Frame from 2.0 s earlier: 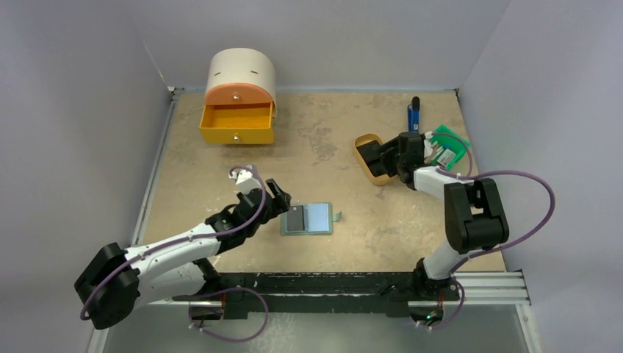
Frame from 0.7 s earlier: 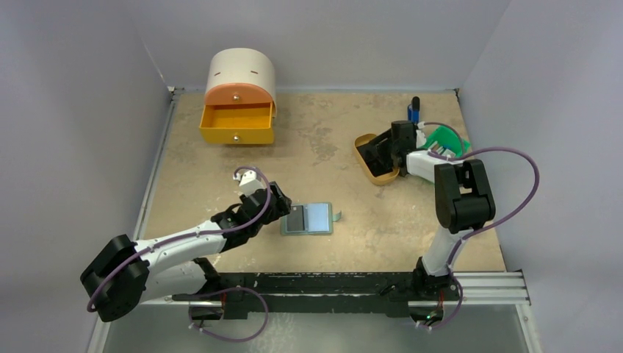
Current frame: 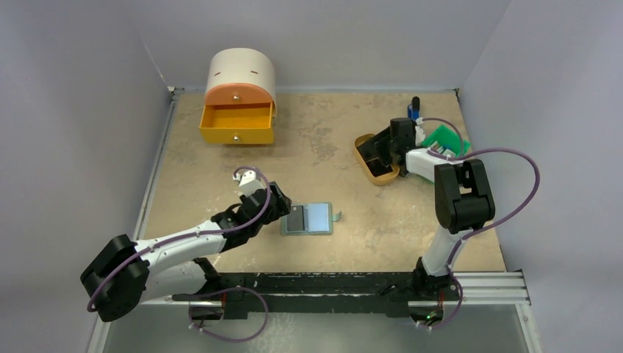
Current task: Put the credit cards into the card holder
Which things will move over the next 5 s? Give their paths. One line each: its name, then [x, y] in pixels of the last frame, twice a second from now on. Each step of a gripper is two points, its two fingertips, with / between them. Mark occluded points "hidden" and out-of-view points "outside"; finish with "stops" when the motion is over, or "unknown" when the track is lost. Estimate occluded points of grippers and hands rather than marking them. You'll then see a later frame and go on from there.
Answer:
black credit card: [372, 156] [372, 156] [372, 156] [372, 156] [372, 156] [372, 156] [372, 155] [377, 146] [371, 131] [339, 178] [337, 211]
robot's left gripper: [272, 207]/[289, 200] [272, 208]/[289, 201] [271, 209]/[288, 202] [272, 210]/[288, 203] [272, 210]/[288, 204] [271, 212]/[288, 205] [272, 212]/[288, 206] [272, 213]/[288, 206] [270, 207]/[285, 201] [267, 198]/[283, 193] [289, 206]/[302, 203]
robot's right gripper: [370, 141]/[378, 154] [370, 146]/[377, 158] [371, 151]/[375, 158] [370, 149]/[377, 160] [370, 152]/[374, 159] [373, 157]/[375, 160] [376, 155]/[376, 156] [378, 154]/[378, 154] [382, 125]/[382, 125] [345, 172]/[345, 172] [341, 210]/[341, 210]

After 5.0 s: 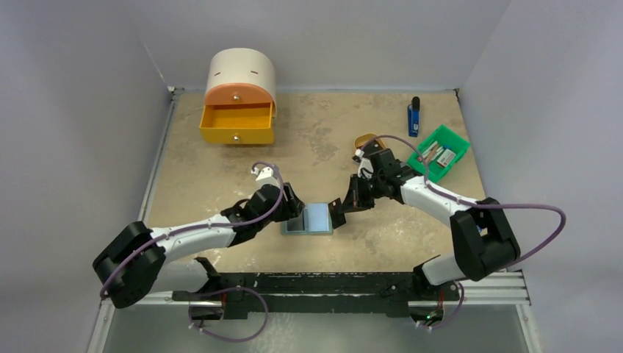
black credit card: [337, 213] [335, 215] [332, 217] [328, 218] [320, 218] [312, 217] stops
robot's left gripper: [289, 207]/[303, 204] [291, 207]/[304, 205] [291, 211]/[303, 208] [293, 210]/[304, 208] [290, 211]/[303, 208] [284, 209]/[298, 206] [279, 204]/[288, 201] [288, 210]/[289, 210] stops
robot's right gripper: [340, 211]/[340, 211] [338, 215]/[338, 215] [336, 217]/[336, 217] [331, 216]/[331, 216] [325, 217]/[325, 217] [316, 215]/[316, 215] [311, 214]/[311, 214] [314, 214]/[314, 214] [315, 218]/[315, 218] [313, 218]/[313, 218] [311, 213]/[311, 213]

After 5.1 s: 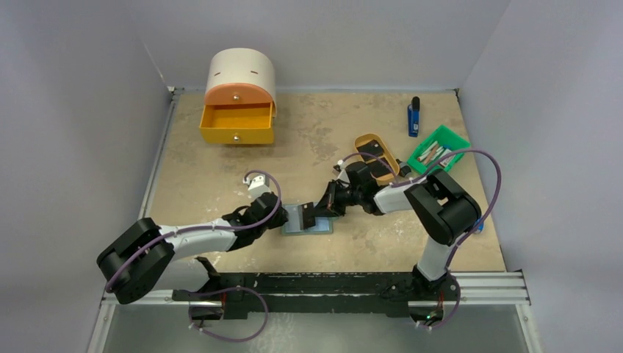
robot's right gripper: [311, 213]/[311, 213] [311, 213]/[311, 213] [308, 214]/[308, 214] [306, 216]/[306, 216] [302, 218]/[306, 220] [300, 218]/[306, 222] [297, 219]/[304, 221] [296, 216]/[304, 219] [296, 215]/[305, 218] [301, 211]/[310, 214] [301, 212]/[310, 215]

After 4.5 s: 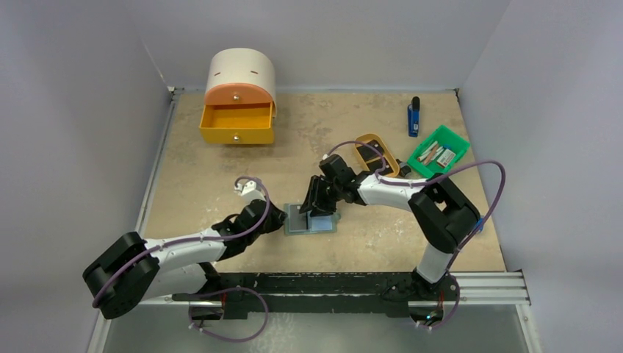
robot's left gripper: [285, 214]/[286, 213] [279, 215]/[280, 214] [282, 218]/[282, 218] [278, 217]/[279, 217] [269, 210]/[277, 207] [277, 203]/[293, 200] [278, 205]/[292, 201] stops
robot's right gripper: [301, 211]/[310, 214] [301, 212]/[310, 215] [297, 212]/[305, 214] [297, 213]/[306, 215] [330, 182]/[339, 186] [374, 150]/[383, 159] [371, 147]/[379, 160] [370, 147]/[376, 159] [371, 150]/[374, 156] [373, 153]/[375, 157] [374, 154]/[375, 156]

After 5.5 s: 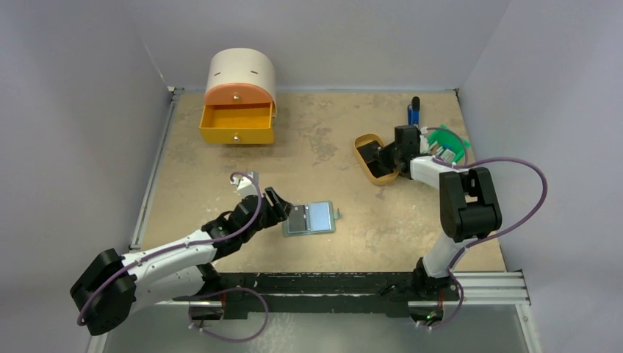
robot's right gripper: [375, 154]/[377, 156] [375, 157]/[377, 161] [375, 157]/[379, 163] [376, 160]/[377, 163] [375, 159]/[379, 165] [374, 153]/[381, 164] [372, 149]/[378, 159] [372, 139]/[378, 148] [372, 147]/[378, 155] [374, 157]/[380, 166] [376, 158]/[385, 169]

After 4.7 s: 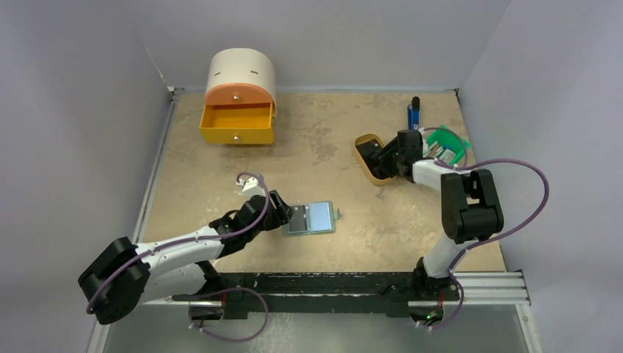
robot's left gripper: [280, 214]/[292, 210] [281, 212]/[294, 208] [282, 210]/[295, 206] [282, 211]/[295, 207] [282, 211]/[295, 207] [283, 211]/[296, 207] [283, 211]/[297, 207] [284, 211]/[297, 207] [284, 211]/[297, 207] [284, 210]/[297, 206] [283, 201]/[296, 197]
robot's right gripper: [374, 157]/[381, 167] [375, 155]/[385, 169] [373, 149]/[382, 164] [374, 153]/[378, 159] [370, 147]/[381, 161] [369, 146]/[380, 160] [369, 148]/[376, 157] [374, 156]/[377, 160] [378, 152]/[379, 153] [378, 156]/[379, 156] [384, 150]/[384, 150]

